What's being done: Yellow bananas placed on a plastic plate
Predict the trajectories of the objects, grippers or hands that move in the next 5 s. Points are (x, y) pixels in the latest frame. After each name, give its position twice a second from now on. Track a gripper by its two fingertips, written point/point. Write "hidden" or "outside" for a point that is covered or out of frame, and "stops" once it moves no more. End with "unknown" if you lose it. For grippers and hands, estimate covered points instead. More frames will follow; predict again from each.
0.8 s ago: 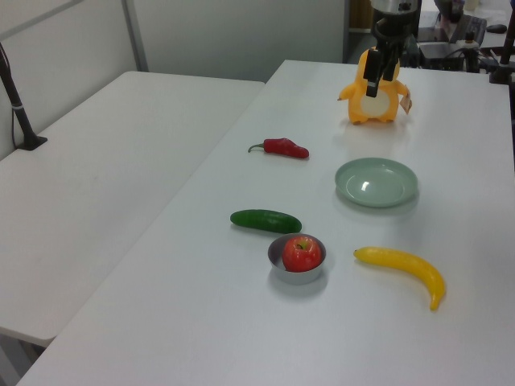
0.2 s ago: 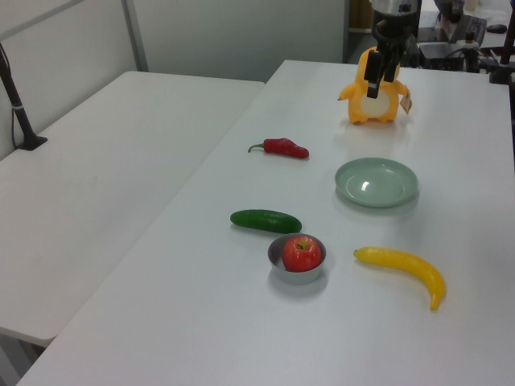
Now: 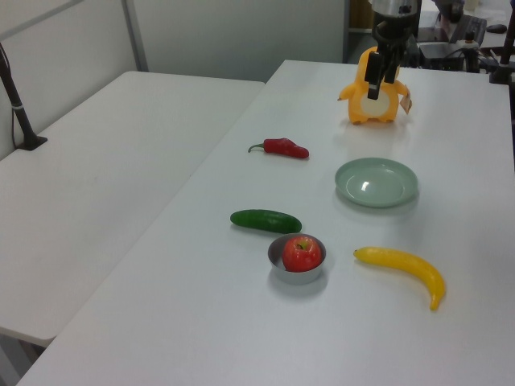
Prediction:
yellow banana: (408, 264) (408, 264) (408, 264) (408, 264) (408, 264) (408, 264) (408, 264) (407, 266) (400, 257) (384, 216) (376, 177)
gripper: (388, 84)/(373, 99) (386, 101)/(372, 116) (399, 154)/(388, 173) (407, 191)/(391, 212) (415, 226)/(402, 251) (416, 242)/(403, 268) (415, 250)/(404, 276) (408, 261)/(403, 272) (405, 261)/(401, 269) (387, 218)/(382, 225) (377, 168)/(373, 173)

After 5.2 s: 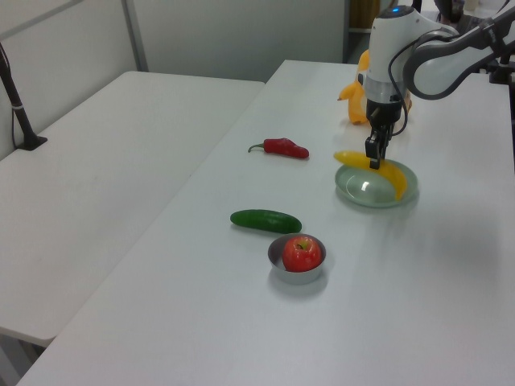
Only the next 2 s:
yellow banana: (377, 166) (373, 180) stops
gripper: (380, 161)/(375, 168) (383, 152)/(371, 171) (375, 116)/(362, 134) (376, 83)/(360, 99) (382, 75)/(365, 88)

